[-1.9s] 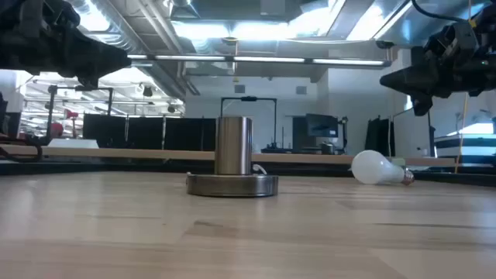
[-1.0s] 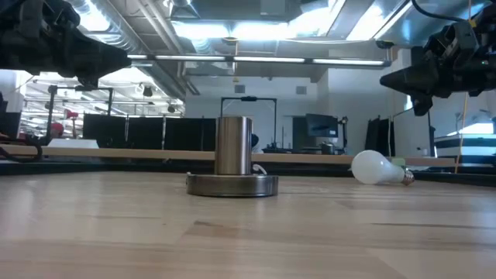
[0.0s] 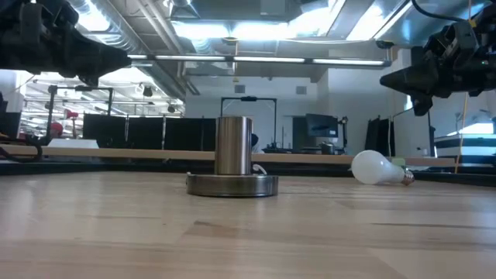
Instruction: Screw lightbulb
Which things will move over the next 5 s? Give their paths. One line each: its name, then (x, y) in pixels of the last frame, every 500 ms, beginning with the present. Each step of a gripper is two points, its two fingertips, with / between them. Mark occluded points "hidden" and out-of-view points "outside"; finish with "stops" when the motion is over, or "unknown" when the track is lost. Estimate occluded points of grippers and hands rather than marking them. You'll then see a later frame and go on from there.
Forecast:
white lightbulb: (381, 168) (381, 168) (381, 168) (381, 168) (381, 168) (381, 168) (381, 168) (382, 159) (382, 136) (381, 113) (296, 49)
robot's left gripper: (130, 60)/(126, 56) (129, 29)/(124, 20) (138, 10)/(136, 1) (229, 14)/(233, 9) (309, 23)/(316, 20) (339, 85)/(357, 77) (361, 143)/(378, 134) (365, 166)/(382, 163) (367, 163)/(382, 163) (363, 105)/(375, 101) (274, 9)/outside
robot's right gripper: (380, 82)/(379, 83) (380, 82)/(379, 83) (380, 82)/(379, 83) (379, 82)/(379, 83) (379, 82)/(379, 83) (378, 89)/(378, 90) (378, 90)/(378, 91) (378, 91)/(378, 92) (378, 91)/(378, 92) (384, 59)/(383, 60) (381, 49)/(381, 50)

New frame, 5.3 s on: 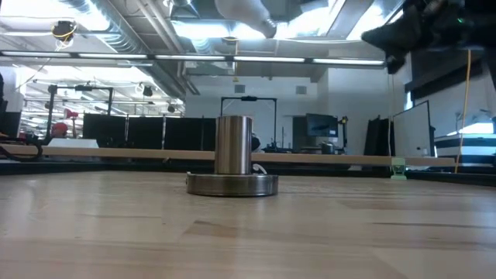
white lightbulb: (245, 10) (259, 37) (267, 38) (268, 40) (259, 29) (230, 7) (212, 5) (195, 3) (192, 8) (211, 23) (212, 39)
metal lamp socket base: (233, 161) (233, 161) (233, 161) (233, 161) (233, 161) (233, 161) (233, 161) (234, 161) (231, 155) (222, 140) (219, 124)
robot's left gripper: (239, 7)/outside (255, 37)/(258, 28) (261, 34)/(263, 25) (270, 26)/(274, 14) (273, 29)/(278, 18) outside outside outside outside (212, 2)/outside (212, 28)/(233, 17)
robot's right gripper: (360, 34)/(359, 35) (323, 45)/(323, 46) (289, 49)/(289, 50) (285, 60)/(285, 60) (280, 60)/(280, 61) (301, 61)/(298, 67) (271, 135)/(261, 143) (223, 153)/(216, 155) (225, 170)/(220, 166) (216, 142)/(219, 141) (205, 125)/(211, 128)

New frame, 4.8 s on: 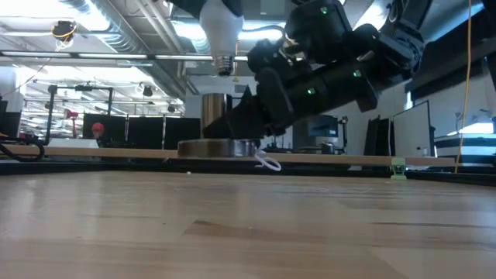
white lightbulb: (222, 33) (208, 45) (214, 51) (218, 54) (222, 36) (226, 9) hidden hidden hidden hidden hidden
metal lamp socket base: (217, 130) (220, 119) (220, 117) (217, 116) (215, 102) (220, 73) (241, 32) (256, 11) (253, 16) (240, 2) (233, 3)
robot's left gripper: (219, 25)/(239, 13) (208, 36)/(230, 26) (213, 48)/(236, 39) (217, 51)/(238, 43) (218, 41)/(237, 32) (231, 13)/outside outside outside outside outside outside
robot's right gripper: (205, 135)/(210, 136) (208, 122)/(214, 125) (209, 121)/(216, 124) (203, 116)/(210, 120) (201, 98)/(204, 106) (210, 55)/(202, 72) outside/(214, 29) outside outside/(213, 19) outside outside

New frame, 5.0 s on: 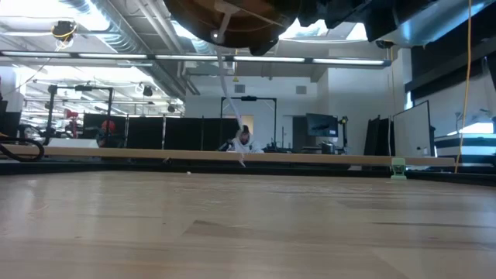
white lightbulb: hidden hidden (222, 2) (221, 5) (221, 9) (221, 12) hidden hidden hidden hidden hidden
metal lamp socket base: (233, 3) (227, 17) (223, 49) (223, 67) (225, 76) (230, 69) (239, 46) (248, 22) (248, 15) (247, 11) (238, 31)
robot's left gripper: outside outside outside outside (219, 4)/outside (218, 19)/outside (222, 19)/outside outside outside outside outside
robot's right gripper: outside outside (210, 60)/(210, 72) (211, 79)/(214, 87) (213, 85)/(216, 91) (213, 87)/(216, 92) (214, 87)/(216, 93) outside/(216, 25) outside/(228, 3) outside/(217, 13) outside/(214, 26)

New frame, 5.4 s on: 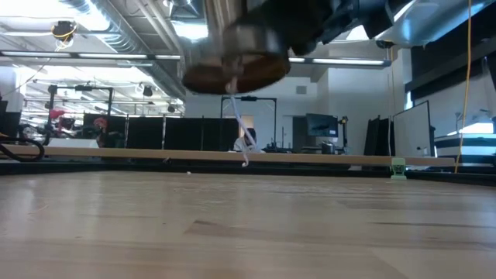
metal lamp socket base: (233, 46) (221, 87) (209, 128) (209, 128) (209, 128) (209, 128) (209, 128) (210, 130) (209, 129) stops
robot's left gripper: outside outside (155, 15)/outside (159, 10)/outside (155, 12)/outside (141, 27)/outside (168, 15)/outside (191, 40)/(198, 7) (194, 60)/(201, 30) (197, 59)/(200, 36) (197, 60)/(201, 39)
robot's right gripper: (221, 45)/(214, 63) (203, 121)/(203, 126) (197, 136)/(201, 137) (197, 136)/(201, 137) (197, 136)/(200, 137) (197, 135)/(200, 137) (197, 135)/(200, 137) (197, 135)/(200, 137) (197, 136)/(200, 137) (197, 135)/(200, 137) (199, 135)/(206, 135)

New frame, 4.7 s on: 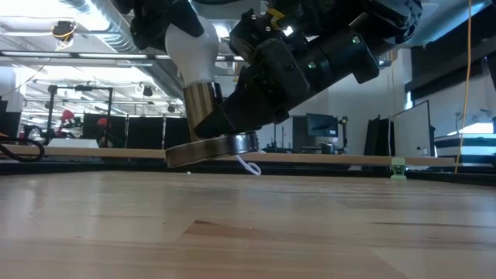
white lightbulb: (195, 57) (191, 47) (204, 3) (201, 19) (197, 16) (198, 22) (191, 45) (194, 69) (195, 72) (194, 67) (198, 2)
metal lamp socket base: (209, 129) (206, 124) (229, 88) (220, 105) (218, 102) (208, 103) (207, 118) (213, 137) (213, 138) (212, 136) (234, 84)
robot's left gripper: (197, 59)/(200, 36) (197, 56)/(197, 31) (211, 27)/outside (210, 35)/(203, 1) (206, 37)/(190, 7) (195, 52)/(181, 23) (183, 30)/outside (184, 60)/(205, 31) (188, 71)/(207, 45) (192, 70)/(199, 50) (219, 20)/outside
robot's right gripper: (197, 135)/(200, 137) (194, 126)/(193, 129) (236, 76)/(208, 91) (216, 104)/(199, 115) (211, 98)/(196, 111) (200, 104)/(192, 114) (195, 122)/(193, 128) (202, 143)/(205, 142) (201, 143)/(205, 142) (200, 138)/(200, 139) (227, 61)/(203, 84)

